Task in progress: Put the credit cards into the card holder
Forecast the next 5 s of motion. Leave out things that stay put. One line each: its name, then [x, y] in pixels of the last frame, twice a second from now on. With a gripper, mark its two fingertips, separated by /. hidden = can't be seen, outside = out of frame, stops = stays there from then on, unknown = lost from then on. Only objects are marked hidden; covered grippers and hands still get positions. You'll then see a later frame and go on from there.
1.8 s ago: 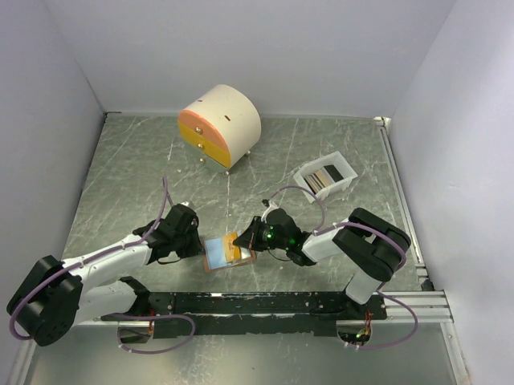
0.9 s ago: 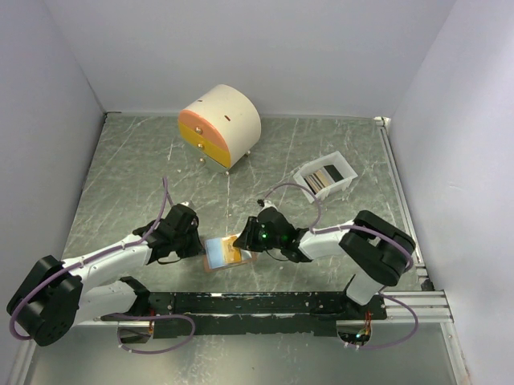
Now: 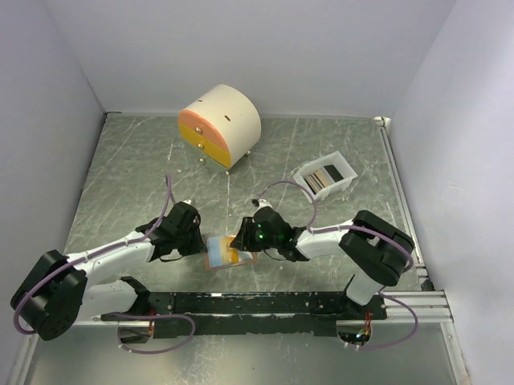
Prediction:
orange credit card: [228, 250] [224, 251] [222, 251] [223, 251] [223, 251] [223, 251] [223, 250] [223, 250] [227, 249] [234, 250] [239, 250]
robot's left gripper: [206, 249]/[206, 249] [208, 247]/[208, 247] [208, 246]/[208, 246] [209, 241]/[209, 241] [210, 243]/[210, 243] [209, 247]/[209, 247] [209, 246]/[209, 246] [211, 246]/[211, 246] [219, 243]/[219, 243] [231, 243]/[231, 243] [231, 246]/[232, 246]
robot's right gripper: [231, 245]/[237, 245] [227, 246]/[231, 246] [227, 248]/[231, 247] [232, 248]/[234, 248] [232, 249]/[233, 249] [228, 248]/[230, 248] [229, 249]/[231, 249] [229, 250]/[231, 249] [231, 248]/[234, 247] [256, 214]/[261, 214] [282, 180]/[292, 179]

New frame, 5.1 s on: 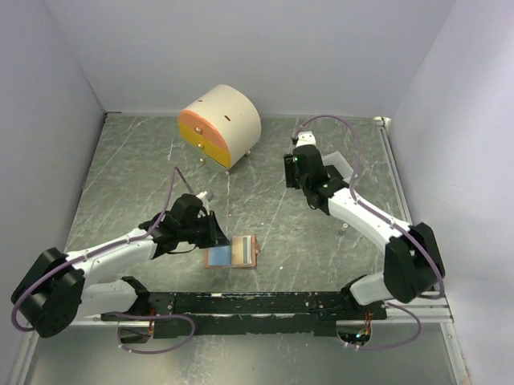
white card tray: [325, 176] [325, 176] [325, 176] [325, 176] [325, 177] [325, 177] [324, 177] [319, 182] [301, 197] [284, 210] [283, 213]
robot's left gripper: [228, 243]/[229, 243] [218, 232]/[220, 232] [221, 231]/[222, 231] [222, 231]/[224, 231] [224, 231]/[226, 231] [231, 225]/[233, 225] [231, 223]/[233, 223] [234, 219]/[237, 220] [256, 208]/[261, 210] [265, 207]/[269, 211] [266, 208]/[268, 210]
robot's right gripper: [290, 174]/[302, 173] [308, 174]/[330, 168] [310, 182]/[332, 174] [325, 173]/[341, 167] [317, 174]/[334, 168] [328, 169]/[348, 175] [331, 182]/[342, 190] [330, 189]/[332, 191] [313, 210]/[316, 212] [296, 221]/[303, 226] [289, 207]/[306, 208]

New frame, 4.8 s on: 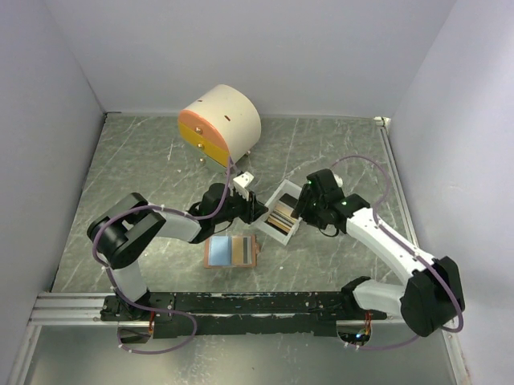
robot's right gripper: [293, 215]/[307, 221] [283, 210]/[299, 206] [280, 212]/[294, 200] [277, 220]/[291, 206] [282, 216]/[294, 203] [287, 208]/[299, 196] [293, 199]/[301, 190] [293, 196]/[302, 187] stops

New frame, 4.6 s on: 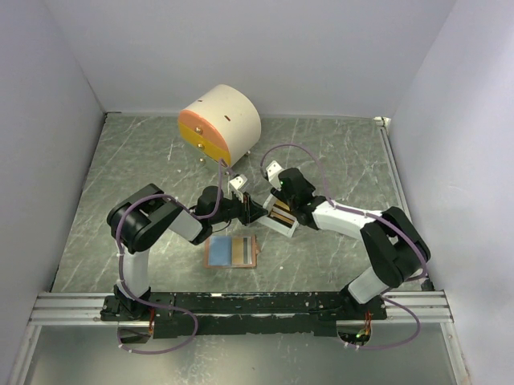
black credit card: hidden hidden hidden hidden hidden hidden hidden hidden hidden [292, 181] [280, 191]
robot's left gripper: [268, 212]/[269, 213] [268, 212]/[269, 213] [268, 212]/[268, 213] [268, 211]/[269, 212] [269, 211]/[269, 211] [270, 210]/[270, 211] [270, 209]/[271, 209] [269, 210]/[272, 212] [265, 207]/[270, 211] [256, 202]/[260, 204] [231, 215]/[232, 216]
robot's right gripper: [294, 193]/[304, 183] [293, 193]/[301, 185] [294, 195]/[302, 187] [295, 193]/[301, 187] [297, 193]/[302, 187] [299, 192]/[303, 187] [300, 188]/[301, 187] [298, 188]/[299, 187] [300, 178]/[301, 177] [293, 176]/[294, 175] [282, 196]/[283, 196]

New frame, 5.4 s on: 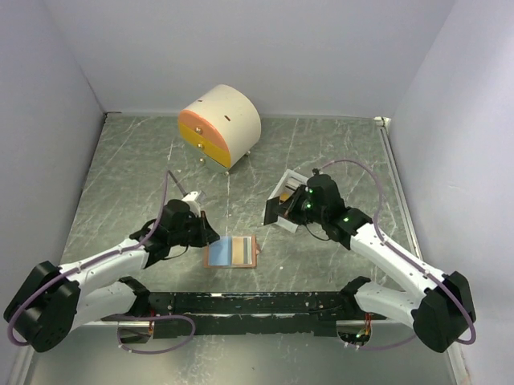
black credit card: [271, 211] [251, 230] [237, 241] [237, 247] [236, 248] stops
robot's left gripper: [219, 237]/[219, 237] [218, 246]/[218, 246] [215, 246]/[215, 246] [212, 249]/[212, 249] stops
robot's right gripper: [274, 210]/[275, 211] [251, 229]/[252, 229] [239, 241]/[239, 241] [239, 247]/[240, 247] [239, 248]/[239, 248] [237, 249]/[238, 249] [237, 250]/[237, 250] [236, 250]/[236, 250] [236, 249]/[236, 249] [235, 248]/[236, 248] [232, 246]/[238, 247]

